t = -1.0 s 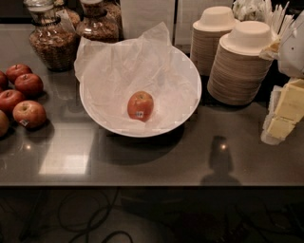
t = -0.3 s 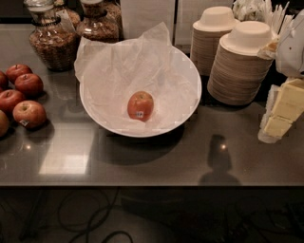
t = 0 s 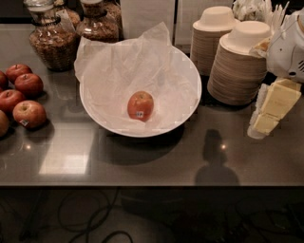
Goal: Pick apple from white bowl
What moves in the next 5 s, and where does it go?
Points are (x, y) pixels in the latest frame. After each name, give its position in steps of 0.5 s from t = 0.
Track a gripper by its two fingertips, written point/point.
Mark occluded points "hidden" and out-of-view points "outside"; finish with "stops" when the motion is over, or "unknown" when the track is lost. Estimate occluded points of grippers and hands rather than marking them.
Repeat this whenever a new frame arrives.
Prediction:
robot gripper: (254, 136)/(251, 53) (237, 129)/(240, 51) (221, 122)/(224, 50) (205, 116)/(206, 49) (189, 110)/(189, 48) (177, 111)/(176, 53) (166, 113)/(164, 59) (163, 117)/(161, 67) (158, 115)/(156, 72) (152, 113)/(151, 76) (149, 114)/(148, 78)

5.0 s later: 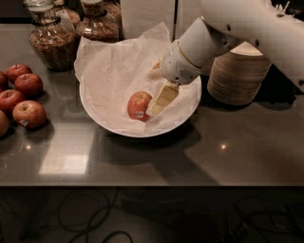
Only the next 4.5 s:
red apple with sticker: (141, 106) (141, 106) (141, 106) (141, 106) (140, 105) (140, 103) (140, 101) (141, 100) (147, 98) (149, 88)
robot gripper: (149, 114)/(148, 78) (145, 119)/(141, 82) (142, 121)/(136, 85) (143, 121)/(137, 86) (143, 119)/(138, 87) (143, 117)/(139, 88) (143, 115)/(139, 88) (144, 114)/(141, 87) (149, 112)/(146, 84) (154, 104)/(147, 73)

